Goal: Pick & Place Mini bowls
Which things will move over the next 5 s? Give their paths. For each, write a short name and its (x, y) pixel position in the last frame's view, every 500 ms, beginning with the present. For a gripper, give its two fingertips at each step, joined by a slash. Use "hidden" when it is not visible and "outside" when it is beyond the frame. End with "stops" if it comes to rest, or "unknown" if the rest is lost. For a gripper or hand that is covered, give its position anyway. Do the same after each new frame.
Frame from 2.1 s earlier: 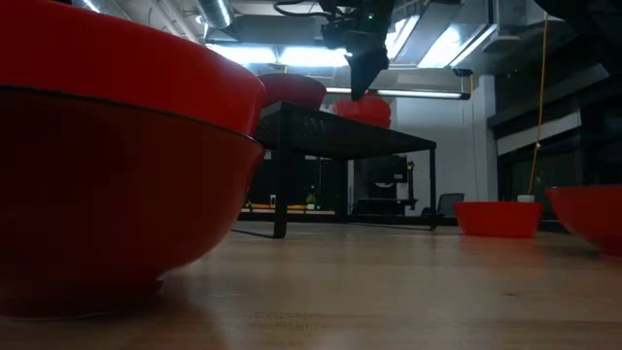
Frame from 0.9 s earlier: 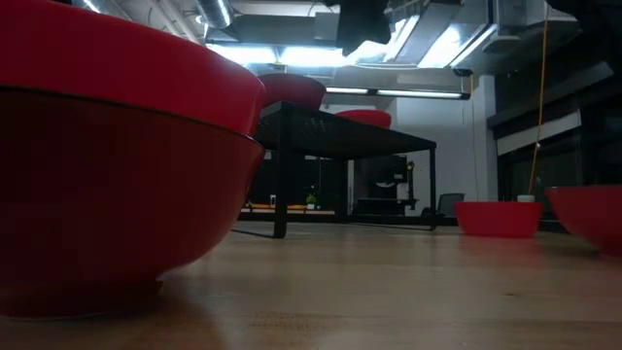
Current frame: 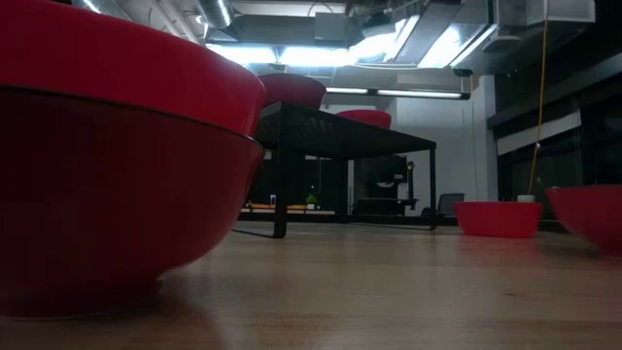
glossy red footed bowl: (616, 219) (616, 219) (616, 219) (616, 219) (616, 219) (616, 219) (616, 219) (616, 219) (614, 215) (606, 204) (595, 196)
right gripper: outside outside outside (497, 82)/(515, 70) (524, 145)/(539, 132) (542, 152)/(567, 142) (589, 183)/(589, 174) (604, 214)/(593, 200) (607, 224)/(598, 211) (605, 205)/(599, 196) (598, 190)/(595, 181)

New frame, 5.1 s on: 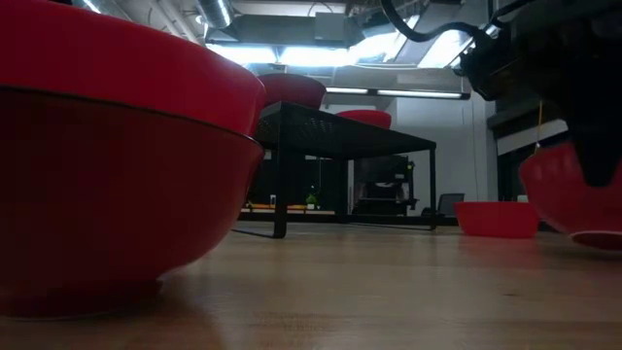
glossy red footed bowl: (593, 194) (577, 159) (541, 127) (464, 71) (405, 41) (357, 33) (311, 29) (298, 54) (294, 66) (296, 73) (294, 78)
right gripper: (597, 188)/(594, 178) (571, 147)/(571, 138) (517, 116)/(522, 108) (448, 60)/(454, 54) (396, 34)/(403, 30) (352, 30)/(358, 26) (308, 29)/(314, 26) (294, 54)/(300, 50) (288, 61)/(294, 58) (289, 65)/(297, 62) (289, 66)/(308, 61)

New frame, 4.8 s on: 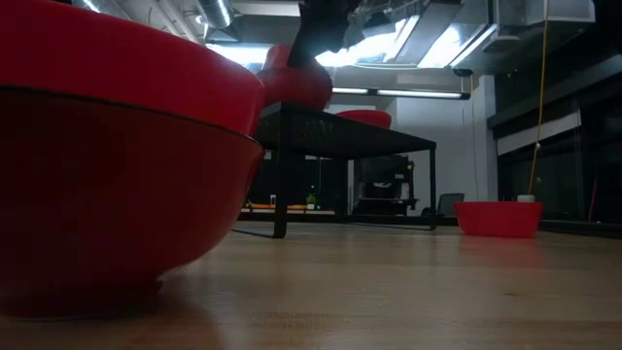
right gripper: (290, 67)/(298, 64) (288, 65)/(322, 56) (284, 41)/(331, 38) (289, 11)/(340, 20) outside outside (516, 78)/(533, 56) (511, 110)/(525, 92) (504, 151)/(515, 136) (504, 195)/(512, 183) (487, 206)/(509, 200)

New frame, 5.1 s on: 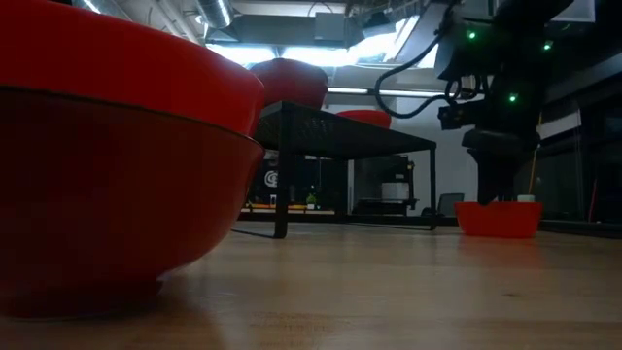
red plastic bowl: (498, 219) (498, 219) (498, 219) (498, 219) (498, 214) (497, 205) (469, 166) (438, 120) (393, 54) (360, 20) (350, 37)
right gripper: (483, 206)/(508, 202) (474, 205)/(508, 205) (480, 213)/(506, 209) (492, 225)/(501, 214) (485, 217)/(492, 208) (476, 204)/(484, 195) (449, 156)/(456, 148) (419, 100)/(427, 94) (382, 28)/(390, 25) outside outside

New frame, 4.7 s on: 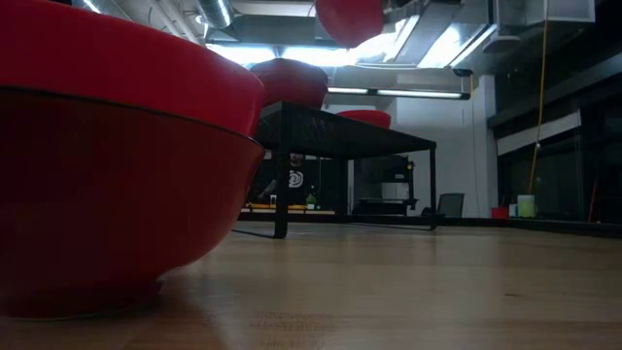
red plastic bowl: (350, 14) (351, 52) (352, 90) (363, 108) (368, 112) (368, 113) (368, 116) stops
right gripper: outside outside (337, 87)/(343, 84) (346, 106)/(352, 102) (354, 109)/(360, 105) (352, 104)/(370, 96) (342, 78)/(379, 76) (331, 52)/(386, 56) outside outside outside

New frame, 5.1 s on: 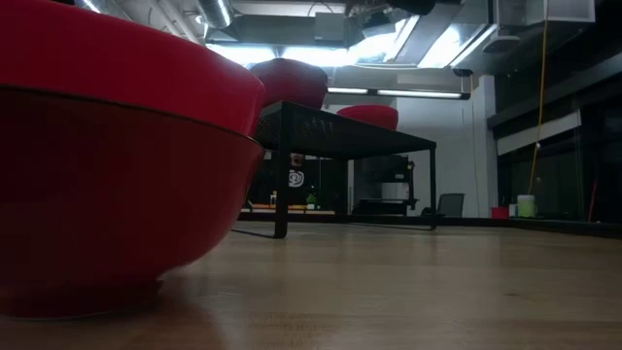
glossy red footed bowl: hidden hidden hidden hidden hidden hidden hidden hidden (191, 38) (212, 9) (244, 2)
left gripper: outside outside (63, 126)/(97, 126) (74, 163)/(104, 163) (89, 202)/(107, 202) (95, 209)/(103, 209) (107, 170)/(114, 170) (131, 110)/(138, 109) (167, 31)/(174, 29) outside outside

